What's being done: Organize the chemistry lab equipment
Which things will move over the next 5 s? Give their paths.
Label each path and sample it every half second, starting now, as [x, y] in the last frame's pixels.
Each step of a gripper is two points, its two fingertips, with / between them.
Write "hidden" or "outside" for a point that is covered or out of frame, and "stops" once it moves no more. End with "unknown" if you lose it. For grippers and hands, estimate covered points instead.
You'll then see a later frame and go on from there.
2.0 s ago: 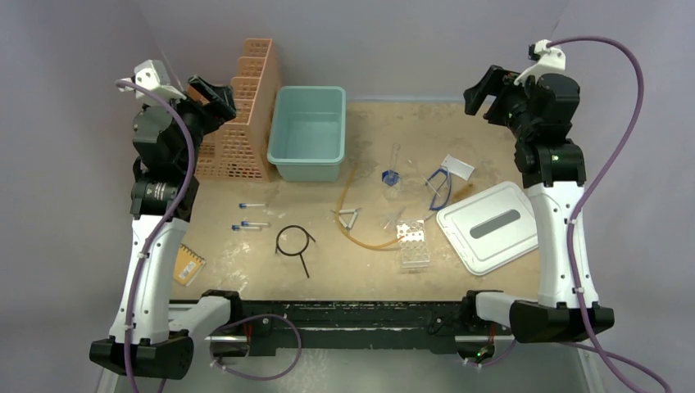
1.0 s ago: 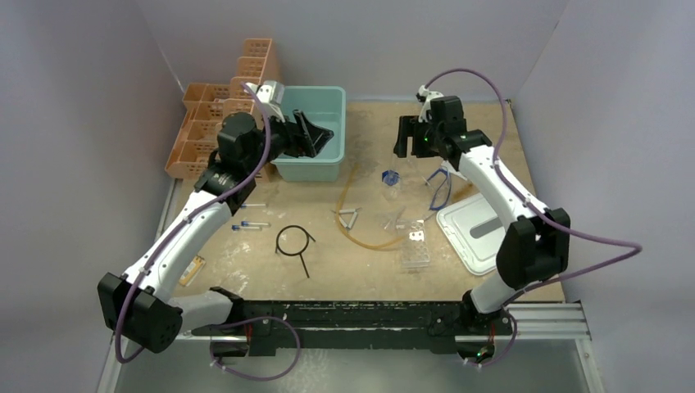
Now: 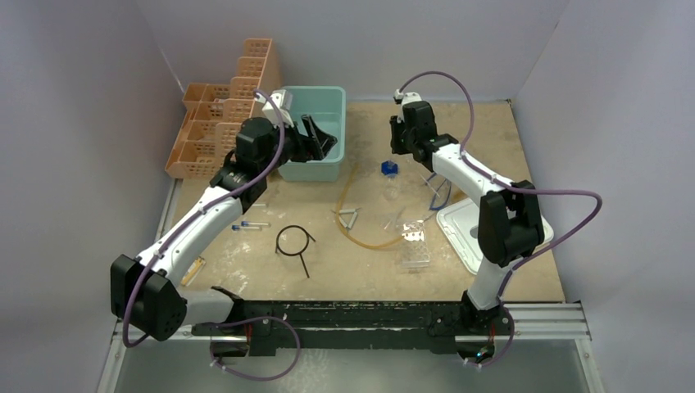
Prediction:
graduated cylinder with blue base: [392, 156] [373, 166] [354, 175] [350, 182] [348, 182] [318, 135] [319, 139] hidden hidden hidden hidden
robot's left gripper: [313, 139]/[335, 139] [326, 137]/[349, 141] [338, 155]/[357, 166] [357, 175]/[362, 179] [357, 175]/[359, 178] [315, 117]/[321, 116] [321, 135]/[326, 135] [333, 150]/[338, 149] [330, 148]/[341, 146] [316, 119]/[336, 115] [316, 129]/[336, 127]
robot's right gripper: [392, 143]/[398, 142] [374, 123]/[379, 121] [364, 149]/[366, 147] [360, 158]/[360, 156] [357, 156]/[361, 153] [406, 93]/[425, 96] [405, 112]/[425, 114] [404, 114]/[424, 116] [407, 119]/[426, 121] [414, 132]/[436, 136] [406, 157]/[423, 159]

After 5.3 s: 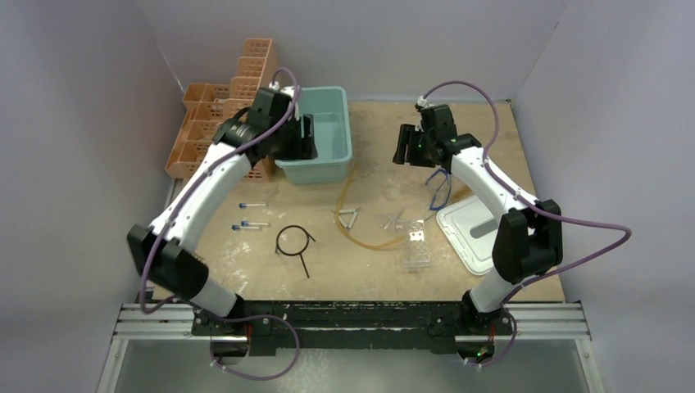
black ring tripod stand: [293, 244] [293, 244] [292, 238] [288, 230] [284, 217] [299, 159] [308, 121] stops
robot's left gripper: [296, 155]/[317, 155] [292, 227]/[310, 229] [292, 231]/[314, 230] [299, 223]/[305, 223] [298, 218]/[300, 218] [303, 159]/[305, 159] [315, 113]/[317, 113] [318, 116]/[320, 116] [320, 120]/[322, 120] [319, 112]/[320, 112] [321, 113]/[323, 112]
robot's right gripper: [395, 159]/[413, 161] [396, 152]/[412, 156] [401, 157]/[416, 161] [406, 160]/[421, 164] [408, 159]/[423, 164] [408, 156]/[423, 161] [411, 145]/[428, 147] [418, 144]/[435, 145] stops

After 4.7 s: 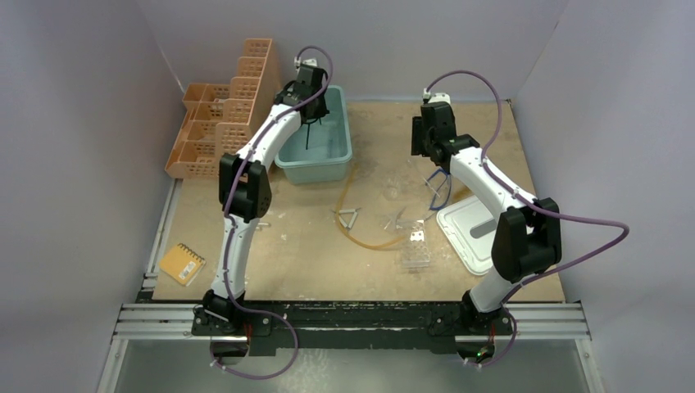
thin metal tongs: [424, 177] [424, 177] [424, 177] [424, 177] [424, 177] [424, 177] [424, 177] [423, 171] [420, 136] [398, 118] [388, 116]
robot's left gripper: [319, 112]/[321, 112] [322, 113]/[324, 112] [322, 113]/[324, 113] [312, 115]/[326, 110] [313, 100]/[332, 98] [324, 136]/[344, 138] [328, 133]/[347, 135] [328, 132]/[348, 134] [335, 127]/[355, 128] [365, 129]/[380, 126] [377, 128]/[384, 126]
robot's right gripper: [419, 146]/[435, 145] [419, 146]/[435, 146] [420, 149]/[437, 148] [421, 148]/[437, 148] [412, 153]/[430, 153] [419, 169]/[431, 169] [415, 170]/[424, 169] [420, 172]/[421, 171] [420, 135]/[421, 135] [390, 111]/[391, 111] [380, 105]/[380, 105]

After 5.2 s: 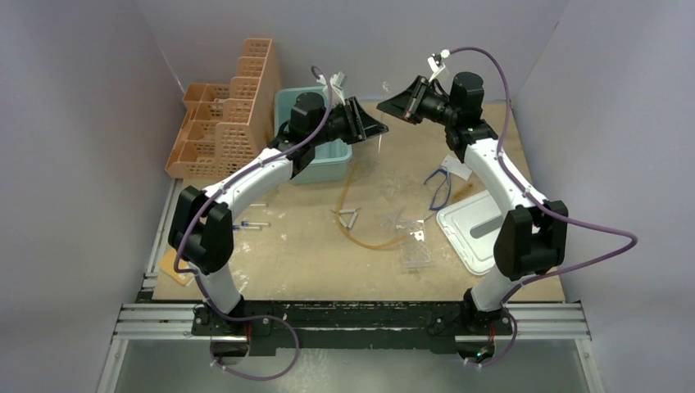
thin metal tongs: [383, 115] [369, 124] [325, 127] hidden hidden hidden hidden hidden hidden hidden hidden
robot's left gripper: [382, 130]/[387, 128] [378, 132]/[379, 132] [332, 124]/[334, 124] [330, 153]/[331, 153] [334, 153]/[336, 153] [333, 154]/[340, 154] [330, 132]/[341, 131] [328, 131]/[339, 130] [328, 131]/[340, 130] [326, 131]/[341, 130] [333, 127]/[350, 126]
robot's right gripper: [379, 106]/[379, 106] [377, 110]/[384, 113] [392, 109]/[402, 113] [397, 118]/[408, 122] [420, 131]/[433, 137] [456, 170]/[460, 173] [454, 193]/[454, 194] [450, 200]/[452, 201] [448, 199]/[451, 200] [454, 198]/[454, 198] [461, 157]/[461, 157]

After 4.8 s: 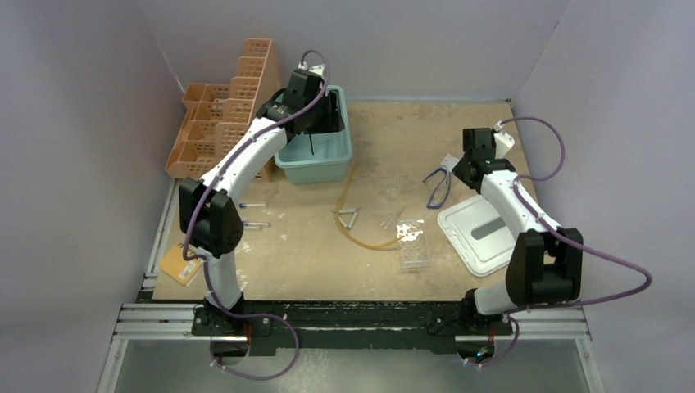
test tube brush with tan bristles: hidden [441, 113] [407, 93] [396, 89] [393, 89] hidden hidden hidden hidden [327, 130] [327, 130]
robot's left gripper: [327, 128]/[344, 127] [355, 127]/[370, 125] [386, 119]/[397, 121] [391, 122]/[397, 123] [396, 124]/[396, 124] [360, 117]/[361, 117] [333, 130]/[334, 130] [330, 147]/[331, 147] [327, 143]/[337, 143] [307, 121]/[324, 120] [267, 146]/[285, 142]
robot's right gripper: [464, 174]/[464, 174] [437, 123]/[437, 123] [399, 108]/[399, 108] [395, 97]/[395, 97] [390, 100]/[390, 100] [392, 94]/[399, 94] [397, 101]/[406, 102] [398, 103]/[408, 105] [401, 108]/[412, 111] [388, 121]/[403, 123] [346, 189]/[360, 182]

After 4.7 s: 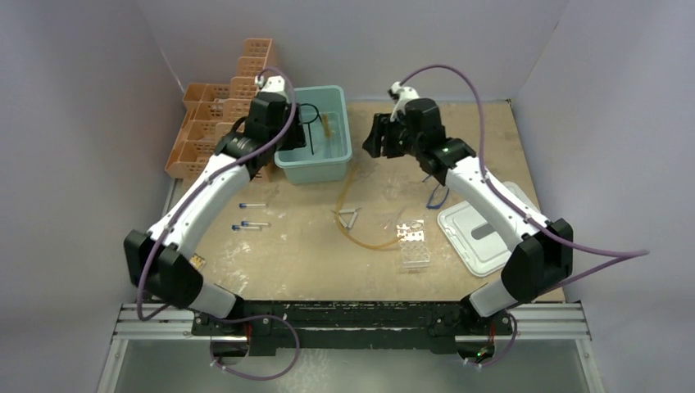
amber rubber tubing: [354, 219] [354, 219] [354, 219] [354, 219] [351, 223] [343, 178] [327, 131] [322, 123] [324, 126] [319, 134] [311, 141]
robot's left gripper: [286, 135]/[303, 134] [262, 149]/[280, 144] [262, 149]/[280, 144] [263, 149]/[280, 145] [262, 149]/[279, 145] [252, 119]/[269, 113] [252, 110]/[269, 103] stops
robot's right gripper: [364, 145]/[380, 143] [338, 218]/[343, 214] [335, 228]/[337, 226] [339, 228]/[344, 225] [335, 230]/[335, 230] [317, 167]/[317, 167] [308, 103]/[308, 103] [303, 103]/[303, 103] [304, 101]/[304, 101] [300, 122]/[300, 122] [293, 141]/[293, 141]

